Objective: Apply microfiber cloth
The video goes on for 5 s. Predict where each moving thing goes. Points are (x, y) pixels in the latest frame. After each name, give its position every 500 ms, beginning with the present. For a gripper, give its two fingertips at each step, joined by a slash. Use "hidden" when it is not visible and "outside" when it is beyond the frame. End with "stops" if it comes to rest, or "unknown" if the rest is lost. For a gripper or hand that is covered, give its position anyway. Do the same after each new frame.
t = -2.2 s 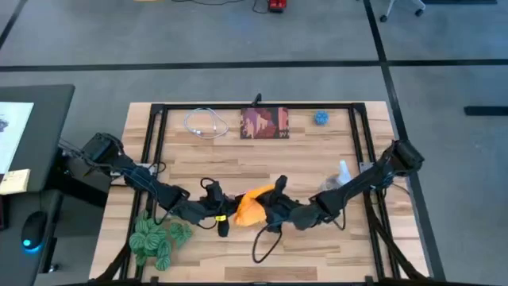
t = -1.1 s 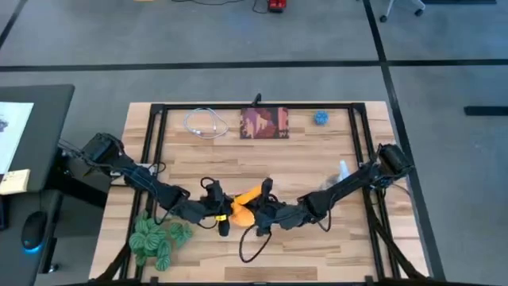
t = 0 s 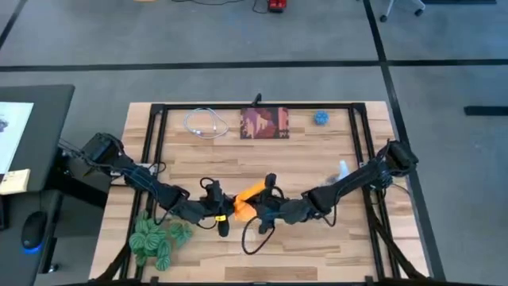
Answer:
orange microfiber cloth: (249, 203) (251, 205) (253, 208) (255, 211) (261, 215) (258, 216) (247, 207) (247, 210) (246, 213) (244, 214) (241, 214)
right gripper: (245, 200)/(245, 203) (246, 203)/(246, 206) (247, 205)/(247, 208) (248, 207)/(248, 211) (258, 216)/(259, 219) (258, 226)/(259, 229) (245, 207)/(246, 210) (246, 206)/(247, 209) (248, 204)/(249, 207) (246, 202)/(247, 205) (241, 201)/(241, 204)

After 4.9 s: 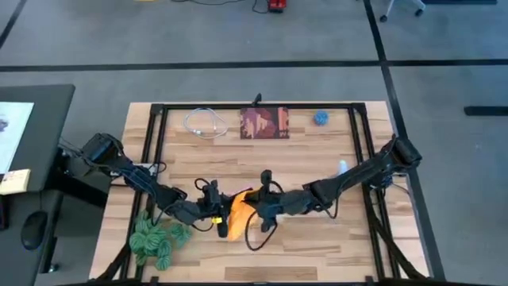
orange microfiber cloth: (242, 214) (238, 213) (244, 216) (246, 216) (245, 213) (243, 216) (246, 219) (253, 225) (265, 225) (268, 227) (269, 228)
smartphone in pink case: (240, 200) (240, 200) (241, 201) (241, 201) (241, 201) (241, 202) (241, 201) (243, 204) (244, 204) (244, 208) (247, 223)
left gripper: (240, 199)/(240, 203) (240, 199)/(240, 203) (242, 201)/(243, 204) (242, 201)/(243, 204) (241, 201)/(242, 204) (240, 201)/(241, 204) (242, 200)/(243, 204) (244, 204)/(244, 207) (244, 204)/(244, 207) (244, 208)/(244, 211) (247, 221)/(247, 224)
right gripper: (242, 199)/(243, 203) (234, 206)/(235, 209) (247, 209)/(247, 212) (249, 206)/(250, 209) (246, 201)/(247, 204) (246, 204)/(247, 207) (252, 208)/(253, 211) (263, 216)/(263, 220) (277, 224)/(278, 229) (284, 223)/(288, 235) (271, 215)/(281, 231)

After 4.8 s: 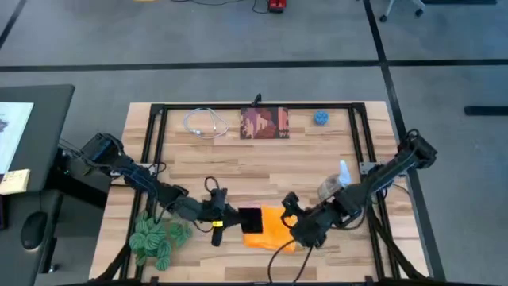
smartphone in pink case: (245, 220) (248, 226) (251, 226) (256, 223) (270, 212) (270, 207) (269, 208) (268, 208) (271, 212) (272, 216) (276, 217)
left gripper: (247, 218)/(247, 222) (248, 225)/(247, 228) (250, 221)/(249, 226) (251, 214)/(249, 225) (251, 201)/(250, 213) (268, 207)/(266, 218) (267, 207)/(266, 215) (266, 207)/(266, 213) (268, 211)/(270, 216) (271, 215)/(275, 221) (271, 216)/(276, 222)
right gripper: (281, 217)/(291, 235) (257, 211)/(268, 226) (253, 219)/(255, 232) (255, 220)/(257, 227) (269, 208)/(271, 214) (268, 204)/(270, 210) (271, 201)/(275, 211) (275, 198)/(280, 213) (313, 218)/(319, 245) (346, 222)/(342, 238) (344, 199)/(333, 214)

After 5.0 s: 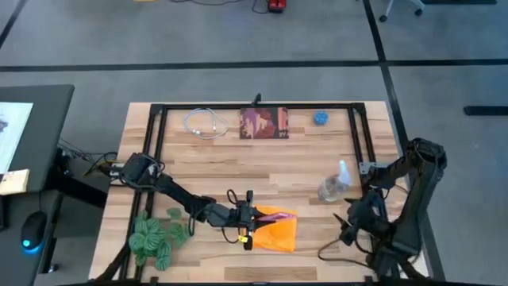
orange microfiber cloth: (270, 228) (270, 228) (270, 228) (270, 228) (270, 228) (266, 222) (259, 211) (254, 201) stops
smartphone in pink case: (276, 217) (277, 217) (277, 218) (276, 222) (273, 216) (270, 203) (268, 198) (266, 195) (266, 199) (265, 203) (263, 203)
clear spray bottle: (335, 184) (335, 184) (335, 183) (333, 186) (328, 193) (322, 199) (315, 207) (309, 213) (310, 211) stops
left gripper: (271, 216)/(276, 222) (272, 217)/(276, 222) (272, 218)/(276, 223) (271, 221)/(274, 227) (269, 215)/(271, 220) (266, 202)/(269, 207) (263, 198)/(266, 202) (261, 195)/(264, 199) (262, 199)/(265, 203) stops
right gripper: (344, 199)/(333, 214) (348, 181)/(338, 198) (347, 167)/(339, 185) (342, 167)/(334, 182) (340, 177)/(331, 190) (335, 184)/(325, 197) (326, 192)/(317, 206) (318, 198)/(310, 213) (314, 188)/(311, 209) (311, 179)/(311, 205) (276, 186)/(280, 208)

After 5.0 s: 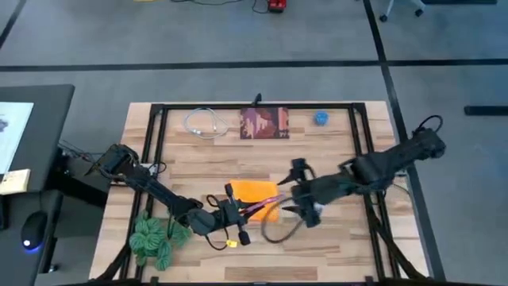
smartphone in pink case: (264, 203) (262, 204) (260, 200) (261, 199) (262, 198) (262, 195) (263, 194) (264, 193) (264, 194) (264, 193) (261, 187)
clear spray bottle: (311, 209) (311, 209) (311, 209) (311, 209) (311, 209) (311, 209) (308, 209) (305, 209) (303, 209) (300, 210) (299, 214)
left gripper: (261, 202)/(264, 207) (261, 201)/(264, 207) (259, 198)/(263, 207) (258, 197)/(261, 204) (257, 197)/(259, 201) (257, 196)/(260, 200) (258, 195)/(262, 199) (259, 195)/(263, 199) (260, 195)/(264, 200) (260, 194)/(264, 198) (258, 188)/(263, 192)
right gripper: (277, 184)/(281, 208) (265, 198)/(268, 205) (263, 195)/(265, 201) (277, 183)/(281, 196) (294, 172)/(299, 193) (329, 179)/(331, 208) (324, 186)/(327, 210) (309, 192)/(313, 213) (303, 194)/(307, 223) (296, 193)/(301, 222) (292, 198)/(298, 226)

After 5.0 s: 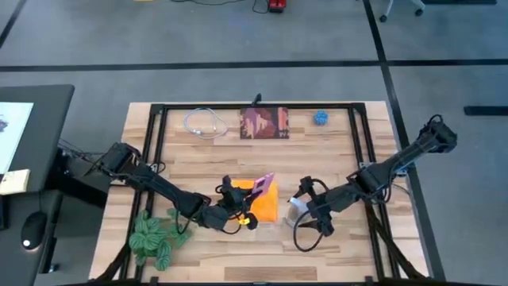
clear spray bottle: (299, 214) (299, 216) (298, 219) (298, 219) (304, 213) (305, 214) (300, 225) (296, 235) (295, 240) (293, 242) (286, 241)
right gripper: (291, 198)/(298, 226) (293, 201)/(298, 226) (292, 206)/(299, 229) (290, 205)/(298, 226) (301, 198)/(301, 213) (308, 200)/(302, 211) (307, 211)/(296, 221) (304, 223)/(296, 234) (305, 231)/(303, 245) (304, 232)/(309, 251) (293, 232)/(305, 252)

